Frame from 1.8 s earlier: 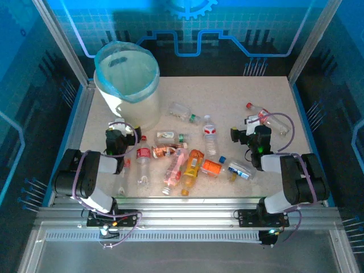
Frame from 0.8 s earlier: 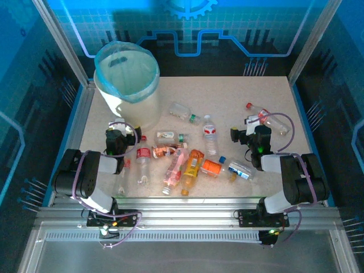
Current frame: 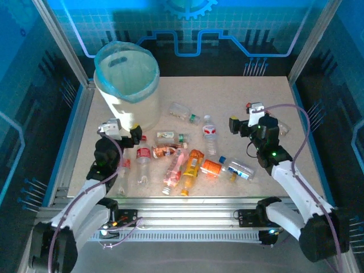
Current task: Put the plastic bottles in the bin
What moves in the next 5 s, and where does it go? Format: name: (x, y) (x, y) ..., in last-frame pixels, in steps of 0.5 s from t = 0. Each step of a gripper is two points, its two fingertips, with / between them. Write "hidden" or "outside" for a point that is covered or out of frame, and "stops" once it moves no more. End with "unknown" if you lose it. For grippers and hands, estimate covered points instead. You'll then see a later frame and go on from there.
clear water bottle with white cap: (210, 136) (210, 136) (210, 136) (210, 136) (212, 120) (209, 110) (202, 115) (194, 119) (178, 109) (151, 78) (135, 60)
robot's left gripper: (116, 124)/(136, 124) (150, 130)/(165, 139) (169, 115)/(185, 123) (169, 122)/(185, 127) (172, 111)/(189, 116) (183, 96)/(197, 98) (184, 96)/(194, 96) (185, 96)/(189, 96) (166, 83)/(172, 83) (116, 40)/(123, 39) (110, 38)/(116, 35)
robot's right gripper: (234, 117)/(255, 113) (226, 134)/(246, 133) (208, 139)/(226, 138) (206, 146)/(219, 144) (208, 131)/(219, 130) (207, 126)/(217, 122) (199, 132)/(207, 126) (193, 140)/(201, 132) (197, 133)/(215, 121) (211, 127)/(232, 119) (208, 128)/(229, 120)

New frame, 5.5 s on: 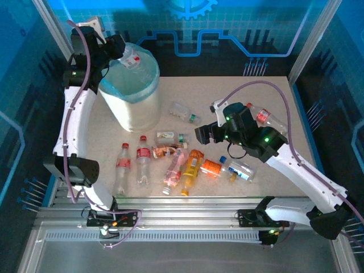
cola bottle with red label: (143, 161) (143, 161) (143, 161) (143, 161) (143, 161) (143, 161) (143, 158) (139, 152) (165, 133) (180, 125) (180, 127)
robot's left gripper: (112, 42)/(119, 39) (112, 45)/(122, 42) (112, 50)/(123, 47) (108, 100)/(119, 98) (108, 146)/(123, 142) (100, 148)/(117, 143) (100, 148)/(117, 143) (96, 142)/(114, 137) (105, 105)/(119, 103) (157, 96)/(166, 96) (164, 101)/(170, 101)
robot's right gripper: (199, 129)/(220, 120) (197, 130)/(217, 122) (190, 132)/(208, 126) (158, 159)/(174, 149) (139, 183)/(155, 172) (136, 182)/(153, 173) (140, 178)/(151, 172) (139, 172)/(150, 166) (167, 171)/(176, 162) (189, 154)/(196, 143) (189, 157)/(196, 145)

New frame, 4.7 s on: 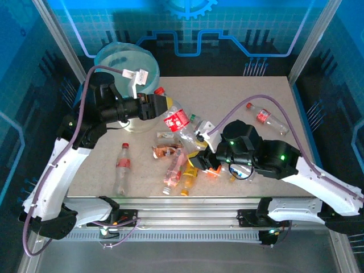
cola bottle with red label: (181, 126) (179, 128) (176, 130) (156, 98) (146, 93) (137, 87) (129, 87) (125, 94) hidden (124, 94) (124, 94)
robot's left gripper: (165, 100)/(172, 101) (162, 101)/(168, 101) (162, 99)/(163, 99) (133, 69)/(138, 69) (93, 25)/(100, 24) (113, 40)/(119, 40) (120, 65)/(128, 65) (113, 53)/(129, 52) (140, 76)/(155, 80) (129, 146)/(145, 148) (114, 145)/(127, 142)
robot's right gripper: (190, 155)/(197, 144) (188, 158)/(194, 146) (185, 160)/(192, 148) (182, 148)/(198, 128) (164, 109)/(185, 92) (140, 107)/(160, 95) (143, 114)/(163, 103) (146, 112)/(165, 102) (171, 119)/(191, 108) (194, 144)/(211, 136) (162, 168)/(178, 159)

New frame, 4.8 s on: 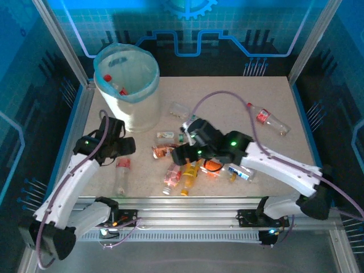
cola bottle with red label: (122, 169) (122, 169) (122, 169) (122, 168) (121, 166) (121, 149) (115, 80) (125, 61) (134, 77) (135, 84) (135, 86)
robot's left gripper: (115, 148)/(130, 146) (116, 144)/(128, 140) (121, 148)/(131, 146) (123, 148)/(128, 147) (117, 139)/(122, 137) (108, 124)/(114, 123) (92, 42)/(98, 41) (108, 24)/(114, 23) (127, 51)/(132, 51) (125, 52)/(136, 51) (134, 35)/(148, 39)
robot's right gripper: (175, 155)/(192, 148) (155, 168)/(171, 158) (152, 170)/(168, 160) (153, 170)/(169, 160) (147, 164)/(163, 153) (143, 148)/(158, 134) (143, 78)/(163, 65) (140, 70)/(158, 61) (139, 72)/(156, 63) (140, 75)/(156, 66) (158, 80)/(176, 70)

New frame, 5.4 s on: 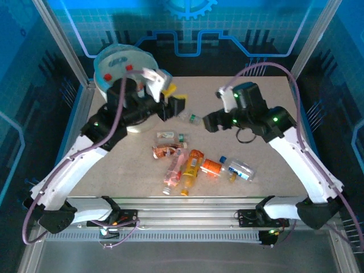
clear bottle with orange label and gold cap: (217, 169) (217, 169) (217, 170) (217, 170) (217, 171) (215, 174) (215, 164) (214, 150) (213, 141) (203, 125) (161, 83)
robot's left gripper: (176, 87)/(186, 96) (197, 121)/(208, 127) (195, 131)/(206, 136) (186, 137)/(198, 141) (179, 133)/(191, 136) (179, 134)/(191, 137) (181, 127)/(195, 131) (198, 129)/(211, 135) (205, 136)/(213, 140) (188, 104)/(196, 106) (119, 35)/(131, 33)
robot's right gripper: (207, 119)/(226, 111) (232, 147)/(249, 146) (217, 153)/(230, 153) (210, 164)/(222, 161) (206, 170)/(219, 164) (206, 174)/(219, 167) (211, 166)/(221, 160) (209, 149)/(219, 142) (206, 148)/(216, 140) (198, 133)/(217, 119) (154, 96)/(172, 81)

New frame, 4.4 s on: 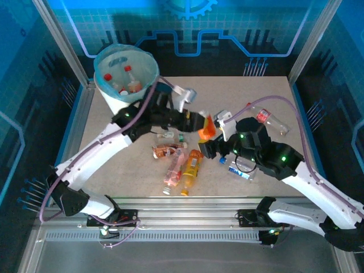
clear bottle with orange label and gold cap: (211, 133) (170, 91) (137, 63) (138, 80) (139, 81) (140, 88) (141, 95) hidden hidden hidden hidden
robot's left gripper: (198, 120)/(206, 122) (127, 40)/(138, 39) (124, 52)/(135, 51) (127, 69)/(137, 68) (126, 68)/(139, 66) (124, 65)/(139, 62) (116, 61)/(132, 59) (154, 113)/(168, 120) (152, 128)/(165, 137) (147, 129)/(160, 138) (145, 130)/(159, 139)
robot's right gripper: (201, 141)/(218, 127) (165, 101)/(184, 86) (135, 98)/(151, 84) (137, 105)/(153, 92) (139, 104)/(155, 90) (139, 103)/(155, 90) (157, 114)/(175, 103) (182, 160)/(203, 155) (181, 174)/(201, 172) (184, 177)/(202, 175) (187, 177)/(201, 176)

